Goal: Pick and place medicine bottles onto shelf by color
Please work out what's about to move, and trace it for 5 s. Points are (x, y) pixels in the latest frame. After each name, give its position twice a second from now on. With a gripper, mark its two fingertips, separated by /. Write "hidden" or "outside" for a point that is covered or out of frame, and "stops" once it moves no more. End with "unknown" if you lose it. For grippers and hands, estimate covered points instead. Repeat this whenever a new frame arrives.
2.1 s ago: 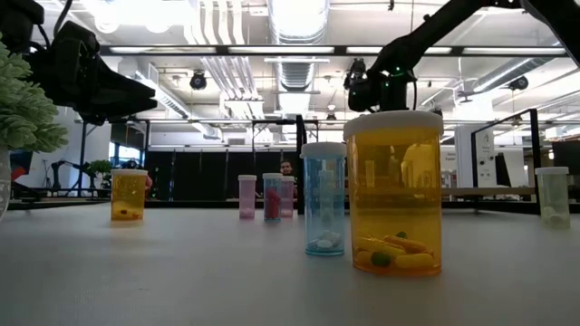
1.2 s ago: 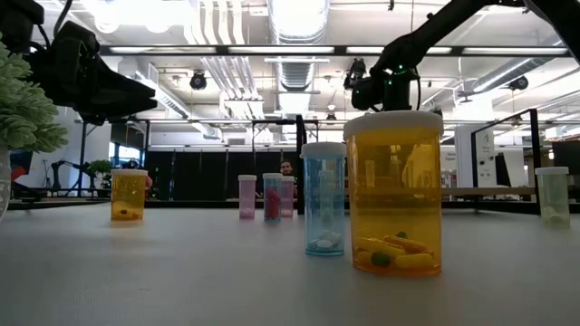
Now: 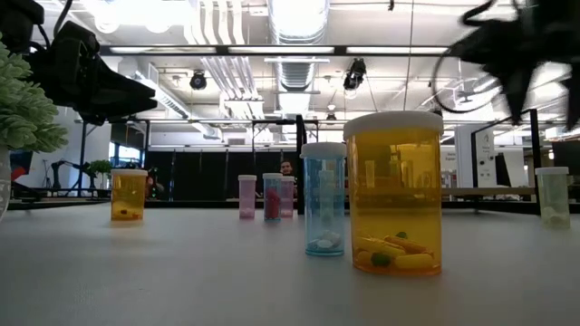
pink pill bottle: hidden hidden hidden hidden hidden (578, 91) (536, 104) (464, 126) hidden hidden hidden
robot's right gripper: (525, 124)/outside outside outside outside outside outside (513, 92)/(533, 93) (445, 117)/(458, 117) (430, 151)/(441, 152) (419, 163)/(429, 164) (416, 165)/(426, 167)

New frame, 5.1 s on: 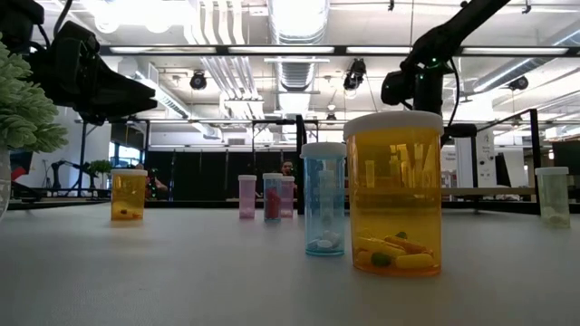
robot's right gripper: (415, 165)/(425, 166) (414, 165)/(427, 166) (414, 160)/(433, 161) (424, 122)/(448, 127) (480, 149)/(518, 153) (508, 167)/(557, 170) (523, 188)/(578, 189) (529, 188)/(564, 189) (513, 177)/(539, 179) (436, 145)/(452, 146) (388, 144)/(401, 145)

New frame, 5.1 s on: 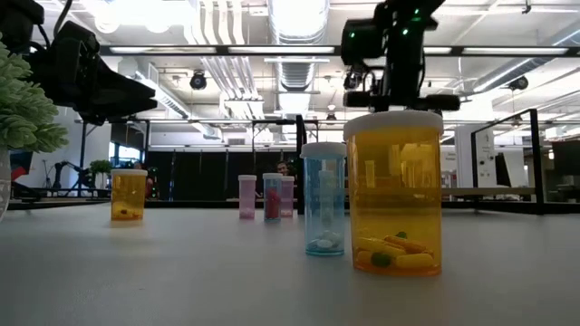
robot's right gripper: (383, 149)/(395, 151) (366, 155)/(376, 157) (363, 154)/(374, 156) (362, 160)/(372, 162) (361, 162)/(372, 164) (361, 162)/(372, 165) (361, 162)/(372, 165) (358, 161)/(377, 165) (361, 143)/(391, 149) (381, 132)/(419, 137) (382, 141)/(430, 151)

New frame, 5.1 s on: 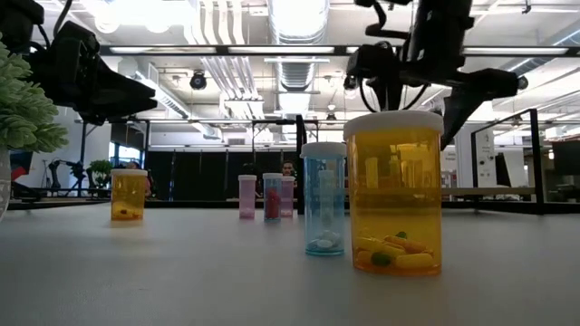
blue bottle with white pills: (324, 198) (324, 198) (324, 198) (324, 198) (324, 198) (324, 198) (324, 197) (344, 166) (390, 135) hidden hidden
robot's right gripper: (381, 142)/(429, 154) (341, 149)/(386, 161) (308, 138)/(362, 156) (275, 128)/(345, 151) (271, 165)/(350, 181) (270, 170)/(339, 185) (289, 182)/(322, 189) (317, 153)/(343, 158) (377, 109)/(394, 111) (407, 127)/(421, 128) (395, 155)/(406, 157)

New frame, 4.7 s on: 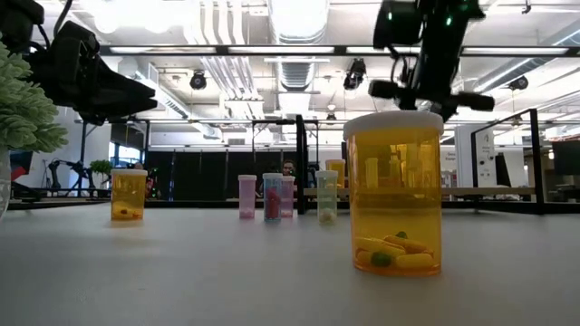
robot's right gripper: (403, 144)/(415, 146) (389, 160)/(400, 162) (388, 164)/(398, 166) (391, 165)/(402, 166) (391, 164)/(403, 166) (389, 162)/(402, 164) (385, 158)/(413, 162) (384, 127)/(422, 135) (343, 135)/(384, 146) (286, 156)/(327, 166) (260, 183)/(302, 189)

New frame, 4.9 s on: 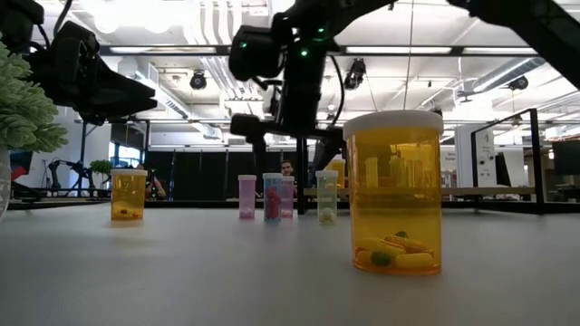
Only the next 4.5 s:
pink pill bottle: (286, 197) (286, 197) (289, 193) (306, 177) (340, 162) hidden (439, 168) hidden hidden hidden
robot's right gripper: (261, 181)/(304, 188) (268, 193)/(299, 196) (279, 194)/(290, 195) (293, 179)/(305, 179) (349, 155)/(361, 156) (408, 152)/(420, 154) (430, 160)/(441, 161) (424, 166)/(435, 166) stops

